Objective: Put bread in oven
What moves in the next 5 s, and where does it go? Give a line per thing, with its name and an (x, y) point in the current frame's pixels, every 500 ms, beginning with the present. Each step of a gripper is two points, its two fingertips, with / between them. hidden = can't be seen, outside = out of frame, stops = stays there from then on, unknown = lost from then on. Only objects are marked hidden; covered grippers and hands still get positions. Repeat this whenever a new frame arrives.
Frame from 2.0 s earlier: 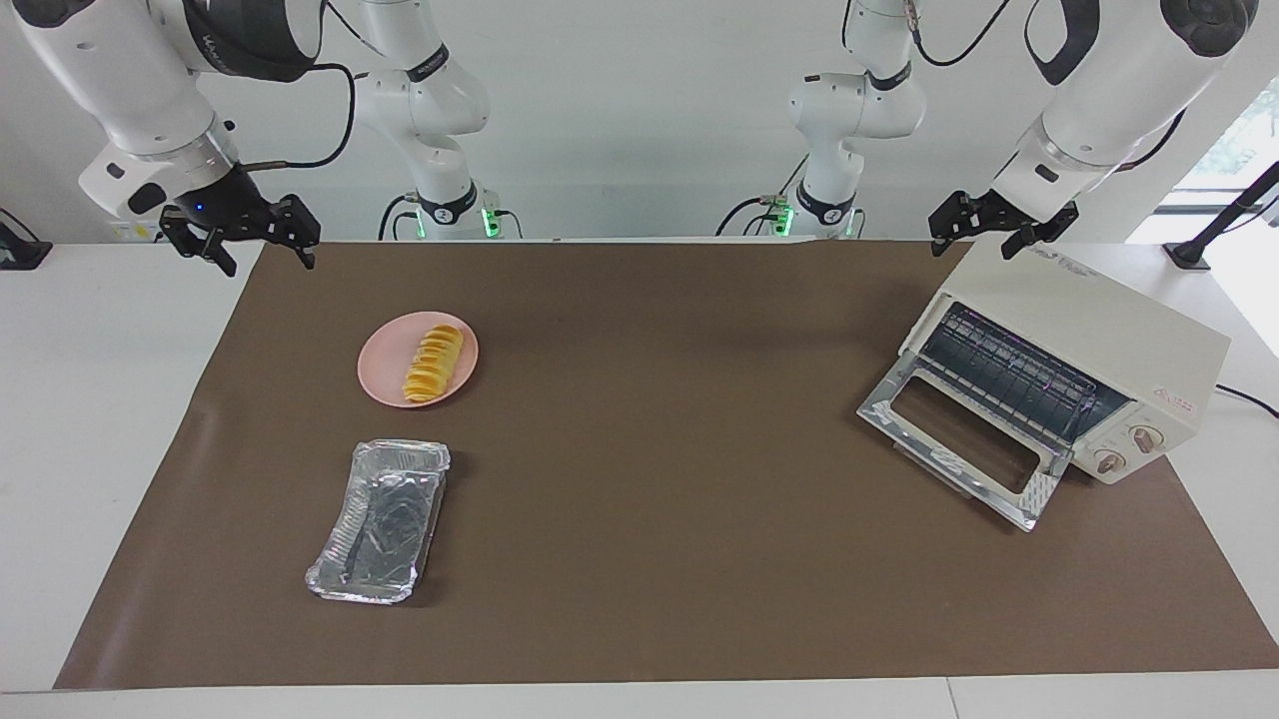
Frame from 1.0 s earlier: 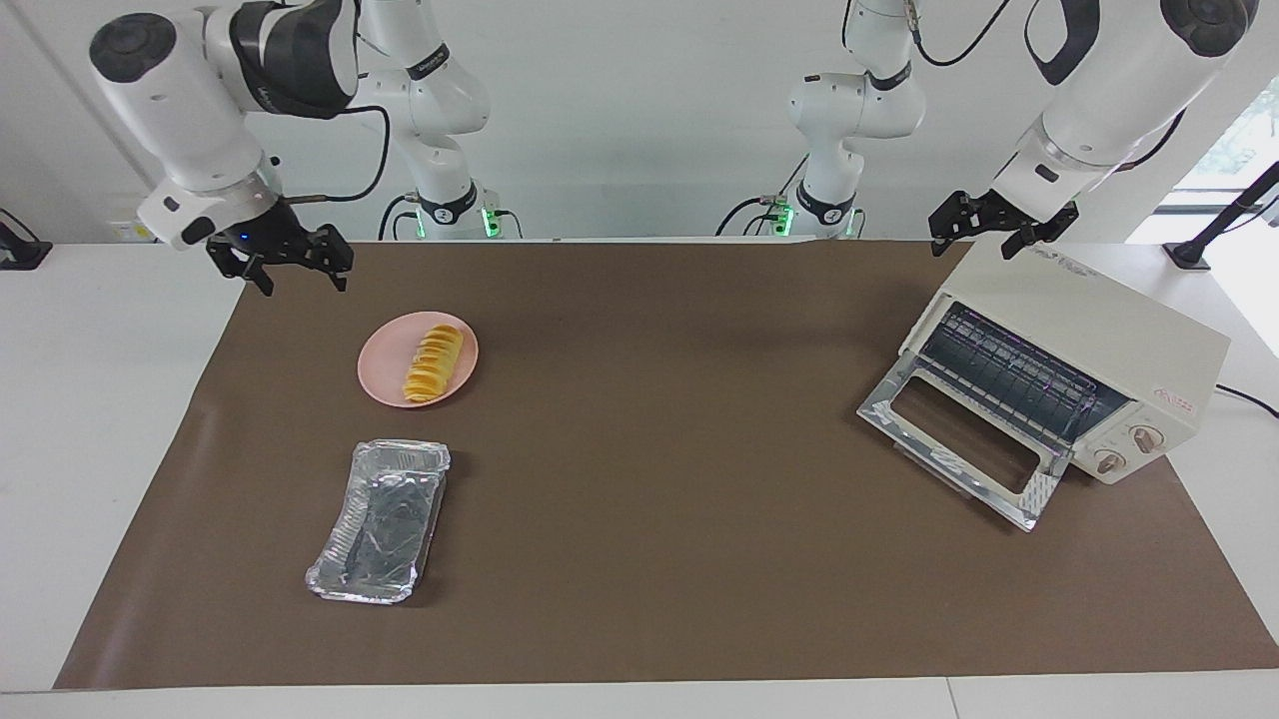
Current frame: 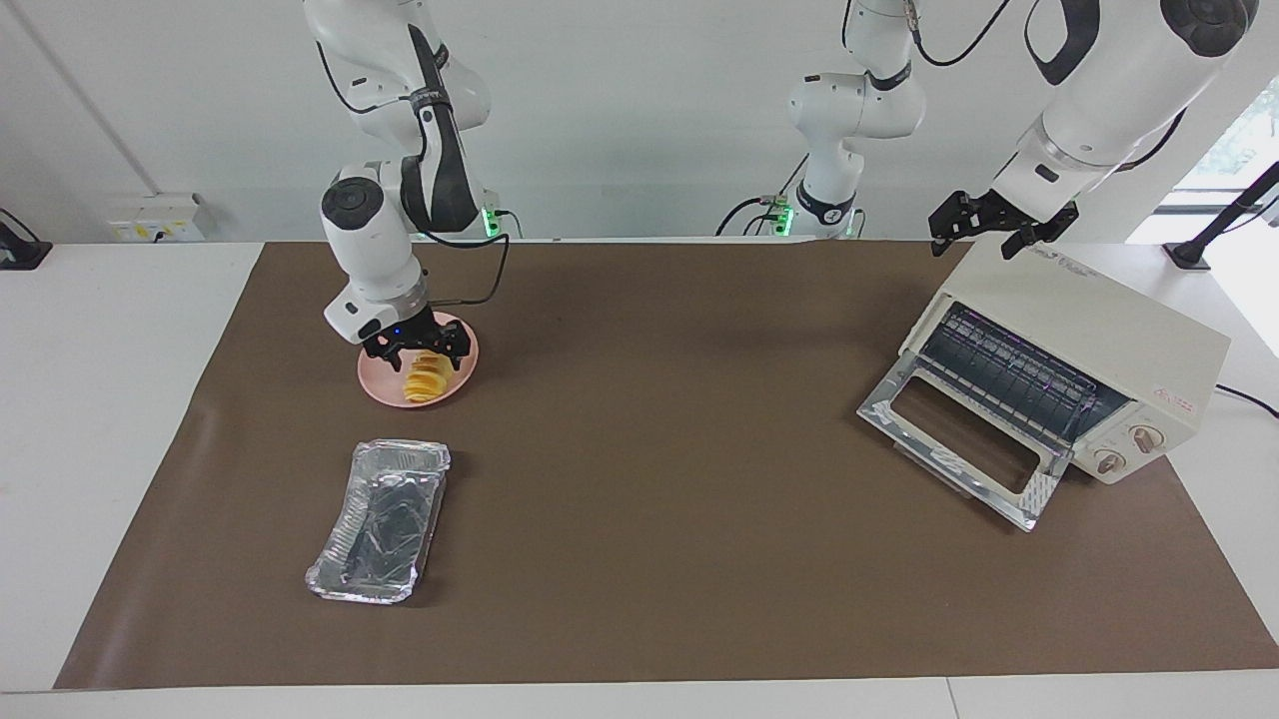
yellow ridged bread loaf: (432, 362) (432, 362) (435, 362) (437, 362) (424, 380) (405, 405) (386, 431) (380, 464) (380, 499) (380, 509) (391, 523)
robot's right gripper: (400, 369)/(454, 368) (404, 381)/(457, 380) (410, 384)/(455, 383) (426, 387)/(437, 386) (421, 377)/(426, 377) (394, 389)/(400, 389) (367, 442)/(373, 442) (363, 506)/(369, 506) (361, 529)/(368, 529) (362, 535)/(368, 535) (348, 540)/(382, 540)

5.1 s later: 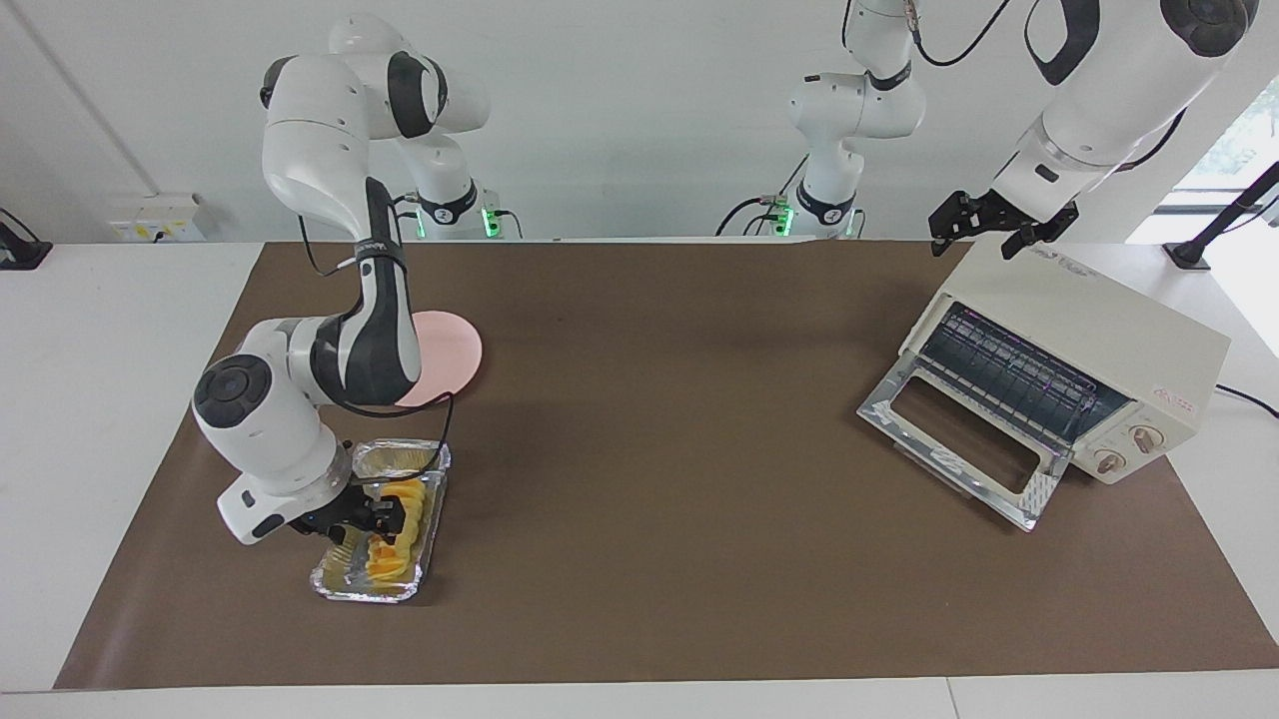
yellow ridged bread loaf: (396, 529) (396, 529) (396, 529) (396, 529) (396, 529) (388, 527) (382, 527) (408, 510) (531, 473) (594, 461) (647, 452)
aluminium foil tray: (384, 521) (384, 521) (384, 521) (384, 521) (384, 521) (376, 518) (372, 519) (401, 500) (531, 463) (596, 450) (652, 440)
robot's right gripper: (341, 539)/(388, 539) (327, 530)/(391, 530) (315, 513)/(381, 514) (284, 519)/(349, 517) (297, 513)/(358, 511) (325, 515)/(345, 514) (335, 514)/(336, 514) (351, 492)/(352, 492) (490, 448)/(491, 448) (594, 435)/(595, 435) (638, 432)/(639, 432)

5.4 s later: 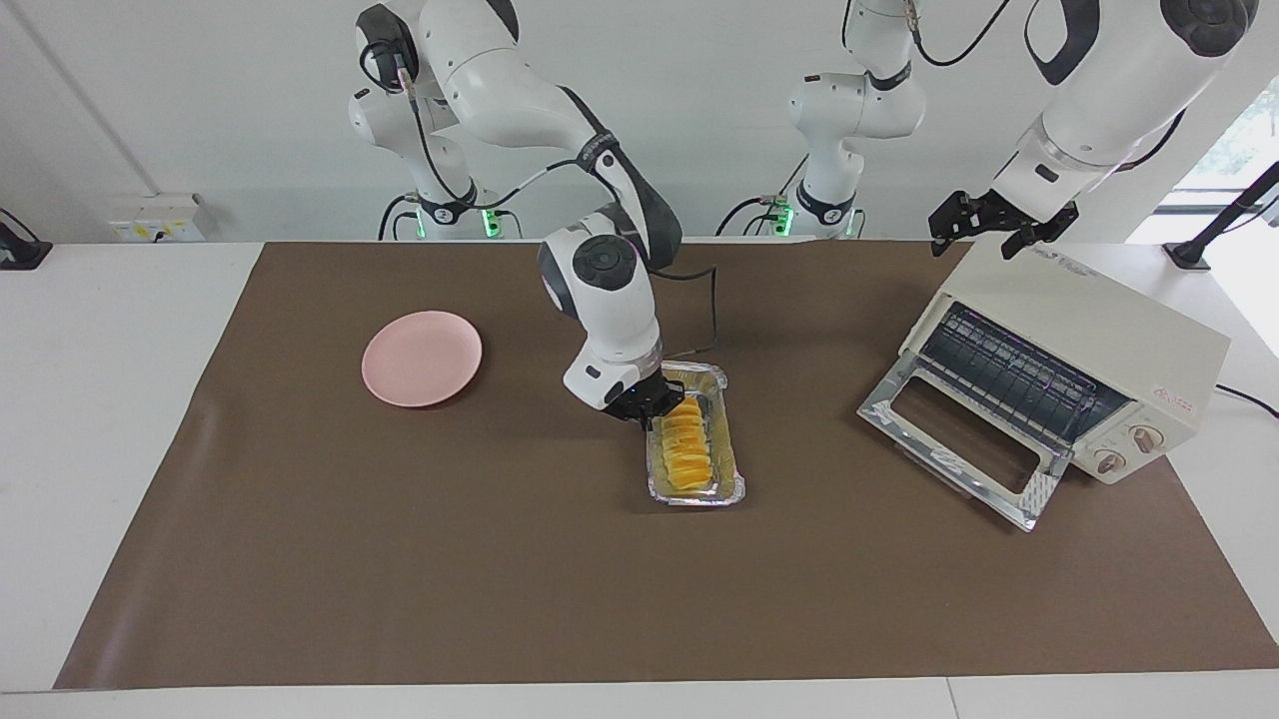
yellow ridged bread loaf: (685, 445) (684, 449) (683, 449) (683, 449) (683, 449) (683, 449) (683, 449) (683, 449) (696, 445) (785, 447) (914, 442)
aluminium foil tray: (691, 433) (687, 437) (685, 437) (685, 437) (685, 437) (685, 437) (685, 437) (685, 437) (700, 436) (786, 437) (918, 434)
robot's left gripper: (941, 251)/(1007, 253) (941, 251)/(1007, 253) (945, 254)/(1011, 255) (831, 290)/(899, 292) (666, 390)/(729, 387) (603, 407)/(659, 404) (619, 429)/(662, 426) (627, 442)/(655, 439) (650, 441)/(651, 441) (737, 444)/(739, 443) (903, 459)/(904, 458)
robot's right gripper: (645, 428)/(646, 428) (630, 431)/(657, 429) (572, 420)/(630, 423) (411, 422)/(473, 427) (277, 362)/(346, 357) (244, 286)/(317, 281) (238, 267)/(311, 261) (225, 260)/(300, 256) stops

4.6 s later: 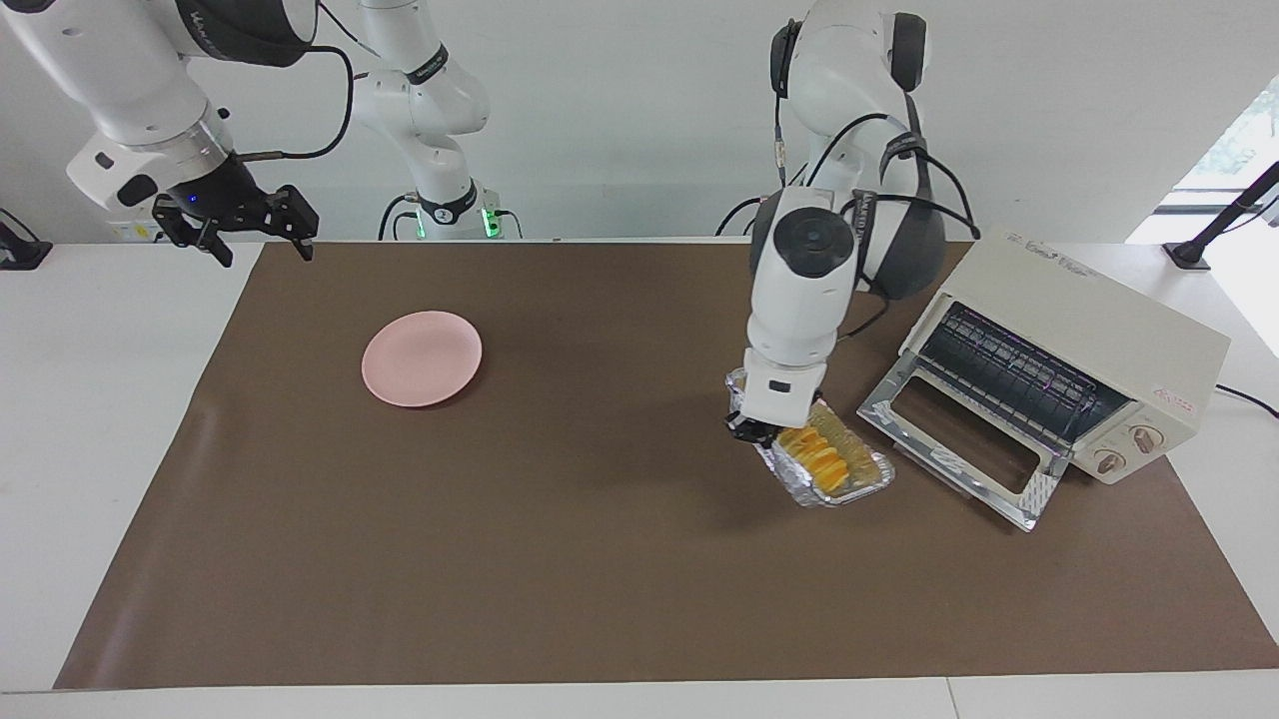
yellow ridged bread loaf: (807, 447) (934, 438) (1004, 413) (1017, 390) stops
aluminium foil tray: (807, 437) (938, 430) (1006, 406) (1018, 385) stops
robot's left gripper: (769, 445)/(770, 445) (930, 456)/(931, 455) (981, 425)/(982, 424) (991, 403)/(992, 403) (1000, 397)/(1000, 396) (1004, 401)/(1004, 400) (996, 422)/(1023, 394) (978, 417)/(1031, 384) (969, 279)/(1040, 274) (962, 229)/(1033, 233) (956, 231)/(1027, 235)

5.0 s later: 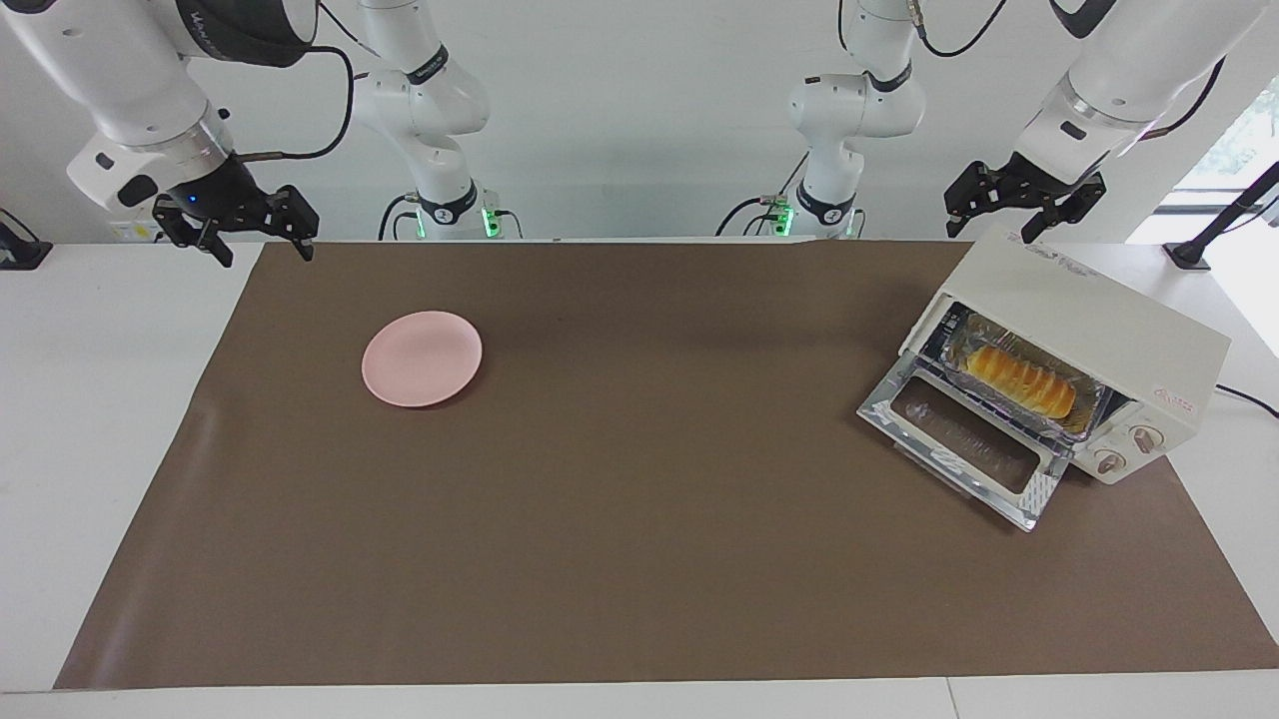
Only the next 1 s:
robot's left gripper: (956, 231)/(1027, 235) (938, 231)/(1009, 235) (925, 248)/(992, 251)

